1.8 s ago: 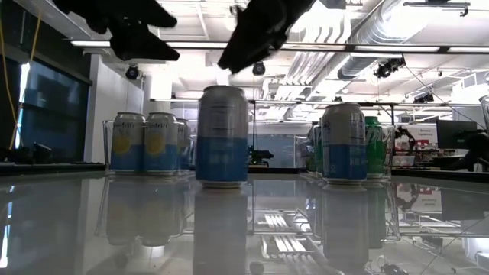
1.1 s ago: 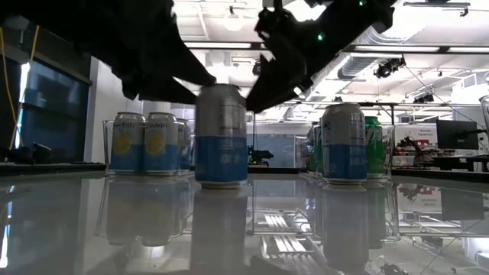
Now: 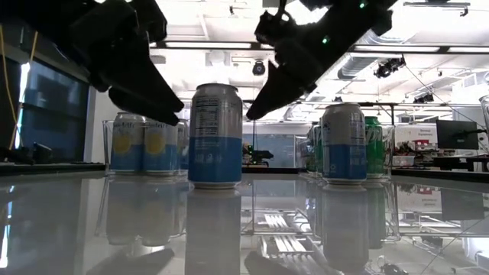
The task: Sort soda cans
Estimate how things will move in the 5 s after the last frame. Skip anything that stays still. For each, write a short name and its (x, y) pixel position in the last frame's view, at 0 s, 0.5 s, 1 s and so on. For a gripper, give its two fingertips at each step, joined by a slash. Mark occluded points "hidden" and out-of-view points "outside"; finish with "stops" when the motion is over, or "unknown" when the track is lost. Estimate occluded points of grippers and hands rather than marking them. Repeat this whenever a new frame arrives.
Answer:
blue and white Spindrift can: (215, 136) (217, 136) (218, 136) (219, 136) (218, 136) (211, 135) (211, 135) (211, 135) (216, 125) (218, 98) (193, 61)
robot's left gripper: (178, 123)/(181, 111) (193, 130)/(195, 128) (191, 131)/(191, 131) (184, 112)/(184, 112) (196, 130)/(196, 130) (176, 102)/(176, 102) (205, 57)/(199, 49) (226, 94)/(206, 86) (229, 113)/(213, 108) (230, 77)/(230, 59) (189, 48)/(196, 45)
robot's right gripper: (247, 135)/(250, 133) (235, 146)/(235, 146) (247, 157)/(247, 157) (244, 150)/(244, 150) (238, 147)/(238, 147) (258, 152)/(258, 152) (291, 158)/(291, 158) (331, 148)/(331, 148) (327, 134)/(327, 134) (343, 130)/(343, 130) (337, 117)/(337, 117)

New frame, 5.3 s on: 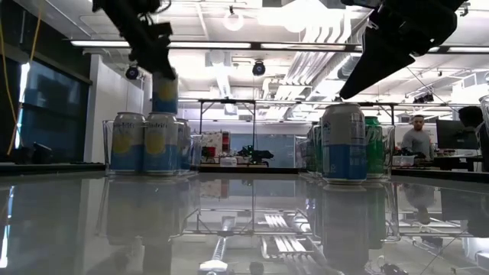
blue and white Spindrift can: (165, 94) (162, 125) hidden hidden hidden hidden hidden hidden hidden hidden hidden
blue and white Spindrift can: (344, 144) (344, 144) (344, 144) (344, 144) (344, 144) (344, 144) (344, 144) (344, 144) (344, 144) (345, 144) (287, 101)
robot's left gripper: (165, 78)/(174, 77) (162, 111)/(169, 111) (157, 130)/(165, 130) (154, 132)/(165, 131) (153, 133)/(166, 131) (152, 134)/(166, 131) (142, 111)/(155, 110) (141, 91)/(155, 87) (142, 107)/(155, 99) (138, 113)/(152, 106) (140, 111)/(153, 104)
robot's right gripper: (336, 118)/(336, 118) (337, 118)/(337, 118) (334, 116)/(334, 116) (332, 115)/(332, 115) (332, 115)/(332, 115) (332, 115)/(332, 115) (326, 105)/(326, 105) (328, 43)/(330, 45) (333, 86)/(319, 94) (347, 140)/(330, 138) (315, 127)/(303, 130)

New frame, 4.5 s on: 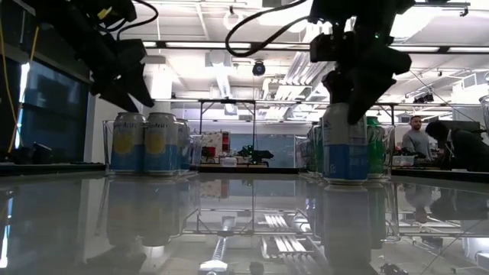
blue and white Spindrift can: (345, 144) (287, 101) (228, 58) (206, 94) (195, 119) (193, 137) (191, 142) (188, 144) (186, 146) stops
robot's left gripper: (138, 113)/(152, 106) (140, 111)/(153, 104) (140, 103)/(153, 93) (137, 76)/(148, 59) (131, 81)/(143, 65) (134, 79)/(146, 63) (134, 80)/(146, 63) (135, 81)/(147, 65) (134, 81)/(147, 67) (131, 69)/(143, 54) (141, 69)/(151, 49)
robot's right gripper: (347, 140)/(330, 138) (315, 127)/(303, 130) (235, 49)/(237, 57) (192, 72)/(204, 72) (193, 121)/(203, 121) (191, 122)/(200, 124) (189, 129)/(198, 131) (188, 135)/(199, 137) (193, 117)/(204, 119) (250, 71)/(250, 83) (342, 7)/(329, 40)

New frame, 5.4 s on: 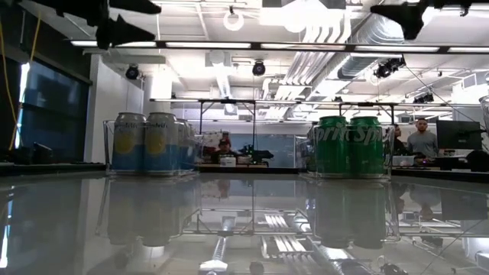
robot's left gripper: (155, 38)/(160, 14) (158, 39)/(165, 18) (142, 44)/(148, 26) (125, 30)/(117, 5) (134, 50)/(125, 27) (133, 66)/(123, 46) (133, 82)/(121, 63) (134, 85)/(122, 67) stops
robot's right gripper: outside/(364, 24) (373, 26)/(357, 53) (366, 58)/(356, 80) (363, 86)/(357, 107) (365, 94)/(360, 120) (366, 86)/(358, 108) (375, 80)/(359, 101) (382, 78)/(362, 99) (400, 78)/(374, 99) (402, 68)/(375, 86) (403, 72)/(375, 89)

